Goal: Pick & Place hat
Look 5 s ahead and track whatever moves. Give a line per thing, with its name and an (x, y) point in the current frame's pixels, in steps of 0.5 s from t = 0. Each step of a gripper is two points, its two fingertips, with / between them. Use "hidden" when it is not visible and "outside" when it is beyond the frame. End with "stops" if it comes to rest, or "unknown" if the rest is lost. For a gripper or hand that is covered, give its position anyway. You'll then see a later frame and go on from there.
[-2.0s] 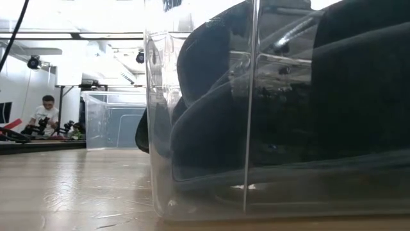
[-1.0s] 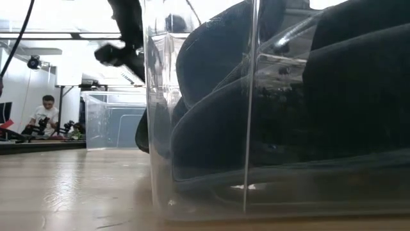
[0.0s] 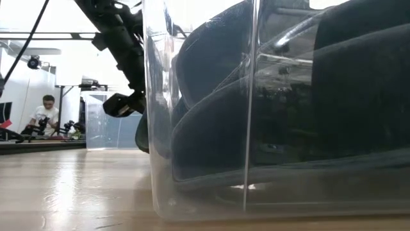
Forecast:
dark green cap: (187, 128) (186, 129) (203, 93) (210, 40) (208, 13) (206, 9) (197, 6) hidden hidden hidden (131, 56)
robot's left gripper: (166, 121)/(179, 112) (176, 126)/(179, 123) (199, 69)/(200, 68) (188, 8)/(188, 7) outside outside outside outside outside outside outside
robot's right gripper: outside outside outside outside outside outside outside outside outside outside (153, 40)/(154, 40)

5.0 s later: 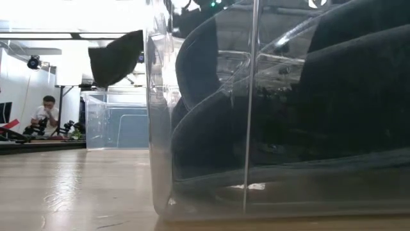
dark green cap: (131, 56) (133, 81) (129, 99) (129, 111) (129, 122) (128, 126) stops
robot's right gripper: (153, 40)/(154, 40) (155, 60)/(155, 60) (152, 77)/(152, 77) (155, 88)/(157, 89) (153, 81)/(164, 91) (155, 37)/(163, 48) (181, 22)/(188, 35) (232, 0)/(238, 16) outside/(241, 8) (298, 24)/(303, 38) (379, 65)/(392, 76)

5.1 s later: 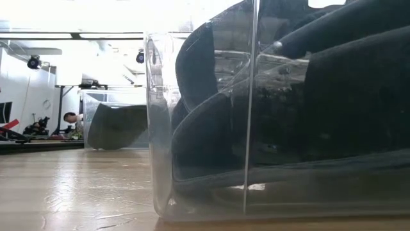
robot's right gripper: (396, 76)/outside outside outside outside outside outside outside (405, 99)/(394, 107) (375, 105)/(372, 118) (365, 114)/(359, 128) (398, 130)/(388, 144)

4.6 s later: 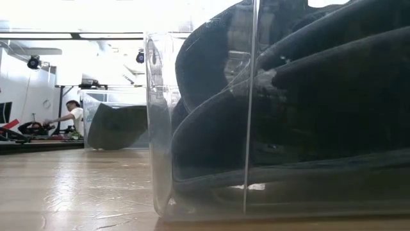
robot's right gripper: (370, 118)/(364, 131) (389, 127)/(379, 142) (359, 122)/(346, 135) (390, 123)/(372, 138) (406, 140)/(384, 154) (409, 134)/(409, 134) (374, 96)/(374, 96) (330, 65)/(330, 65) (297, 49)/(297, 49) (259, 3)/(259, 3) outside

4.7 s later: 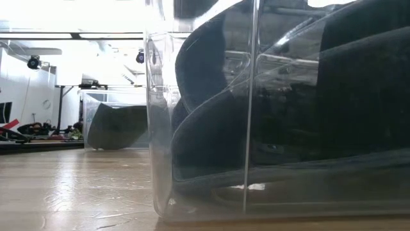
black cap: (195, 1) hidden hidden hidden hidden hidden hidden (129, 9) (126, 39) (123, 69) (123, 86)
robot's left gripper: outside outside outside outside outside outside outside (141, 11)/(141, 11) (135, 58)/(135, 58) (135, 80)/(135, 80) (135, 88)/(140, 83)

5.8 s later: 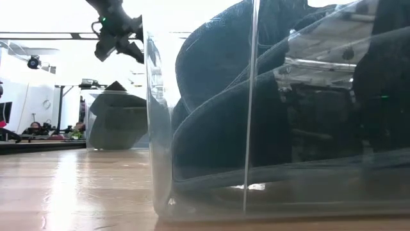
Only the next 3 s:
robot's left gripper: (145, 63)/(152, 55) (162, 28)/(168, 18) outside outside outside (134, 6)/(134, 6) (124, 20)/(124, 20)
robot's right gripper: outside outside outside outside outside outside (334, 6)/(334, 6)

